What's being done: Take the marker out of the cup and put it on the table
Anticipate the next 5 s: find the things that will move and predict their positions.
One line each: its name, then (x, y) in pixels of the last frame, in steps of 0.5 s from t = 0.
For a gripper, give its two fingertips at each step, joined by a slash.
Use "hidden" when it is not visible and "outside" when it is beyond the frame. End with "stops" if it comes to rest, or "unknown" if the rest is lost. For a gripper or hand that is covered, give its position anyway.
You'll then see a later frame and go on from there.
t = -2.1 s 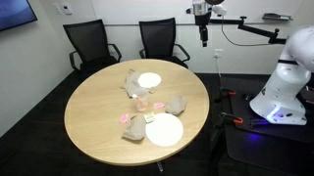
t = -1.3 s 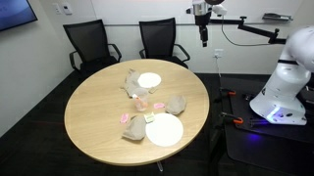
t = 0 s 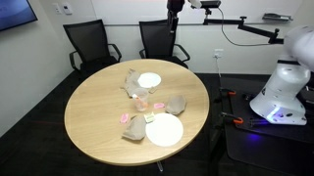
gripper: (168, 26)/(170, 35) (152, 29)/(153, 40) (141, 35)/(142, 46) (136, 45)/(137, 56) (136, 57)/(137, 68) (138, 66)/(139, 77) (140, 73)/(141, 84) (140, 73)/(141, 84) (142, 79)/(142, 86) (143, 84)/(144, 90) (140, 88)/(141, 93)

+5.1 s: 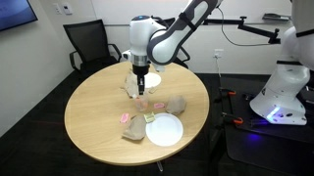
orange marker: (140, 101) (140, 101) (140, 101) (140, 101) (140, 101) (140, 101) (137, 100) (136, 90) (144, 81) (155, 71) (164, 64)
gripper: (140, 88)/(141, 94) (139, 91)/(139, 96) (138, 92)/(138, 96) (137, 93)/(138, 97) (137, 95)/(137, 98) (136, 96)/(136, 99) (132, 94)/(132, 96) (131, 84)/(131, 87) (136, 68)/(136, 70) (150, 56)/(149, 58) (163, 56)/(162, 58)

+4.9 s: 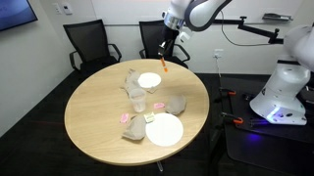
orange marker: (163, 64) (170, 65) (177, 66) (175, 71) (176, 72) (177, 75) (175, 79) (174, 82) stops
gripper: (161, 56)/(160, 57) (171, 58)/(169, 59) (175, 60)/(173, 61) (173, 64)/(171, 65) (174, 66)/(172, 67) (175, 69)/(173, 70) (173, 73)/(171, 74) (171, 77)/(169, 78) (171, 75)/(165, 78) (169, 68)/(160, 73) (167, 58)/(158, 63)

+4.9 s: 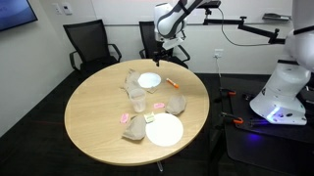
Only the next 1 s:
gripper: (167, 61)/(158, 66) (169, 52)/(159, 56) (171, 44)/(162, 49)

